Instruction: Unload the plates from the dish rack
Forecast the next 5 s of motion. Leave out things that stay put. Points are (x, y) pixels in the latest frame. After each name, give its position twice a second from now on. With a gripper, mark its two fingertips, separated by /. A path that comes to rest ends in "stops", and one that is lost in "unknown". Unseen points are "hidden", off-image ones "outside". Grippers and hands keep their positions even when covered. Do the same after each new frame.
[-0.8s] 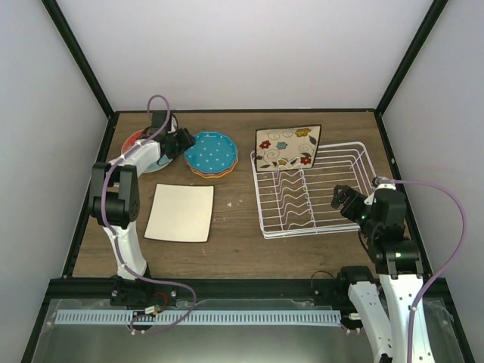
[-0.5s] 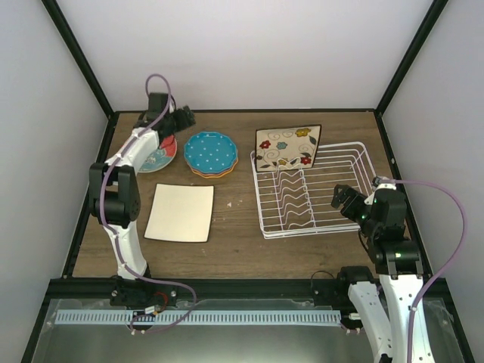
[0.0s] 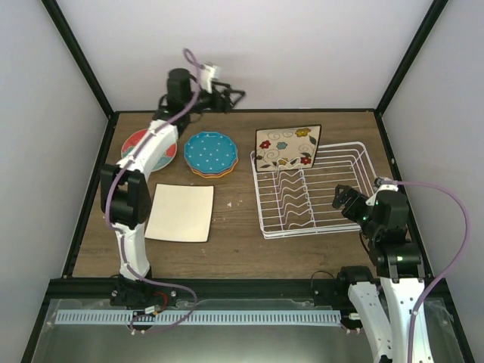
square floral plate: (287, 148) (287, 148) (287, 148) (288, 148) (294, 149) (298, 139) (270, 87) (152, 120) (167, 183) (175, 206) (176, 210)
robot's left gripper: (230, 88)/(244, 95) (254, 132)/(262, 149) (264, 129)/(273, 146) (271, 131)/(274, 136) (277, 132)/(278, 134) (281, 121)/(282, 123) (243, 75)/(244, 76) (120, 128)/(121, 126) (136, 191)/(137, 189) (145, 210)/(146, 208) (144, 218)/(148, 208)
robot's right gripper: (339, 186)/(365, 200) (340, 187)/(367, 201) (331, 184)/(358, 194) (330, 185)/(357, 194) (331, 185)/(359, 194) (331, 185)/(359, 194) (330, 182)/(356, 193) (323, 174)/(348, 185) (319, 170)/(344, 178) stops

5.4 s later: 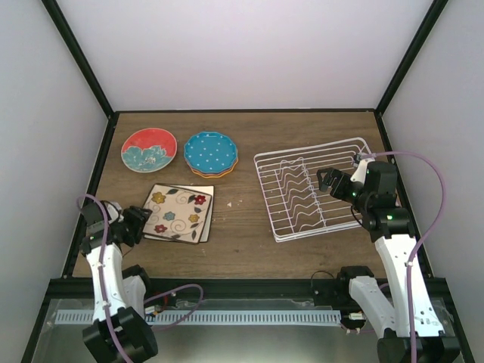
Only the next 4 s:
robot's left gripper: (146, 225)/(152, 211) (149, 235)/(156, 220) (152, 235)/(159, 215) (154, 233)/(163, 208) (148, 234)/(158, 208) (142, 235)/(155, 210) (139, 236)/(154, 212) (126, 222)/(144, 199) (119, 207)/(138, 184)
robot's right gripper: (319, 172)/(344, 180) (318, 178)/(343, 186) (320, 179)/(345, 188) (322, 183)/(347, 192) (322, 185)/(348, 194) (322, 187)/(347, 196) (320, 188)/(346, 197) (306, 175)/(329, 184) (284, 160)/(304, 168)

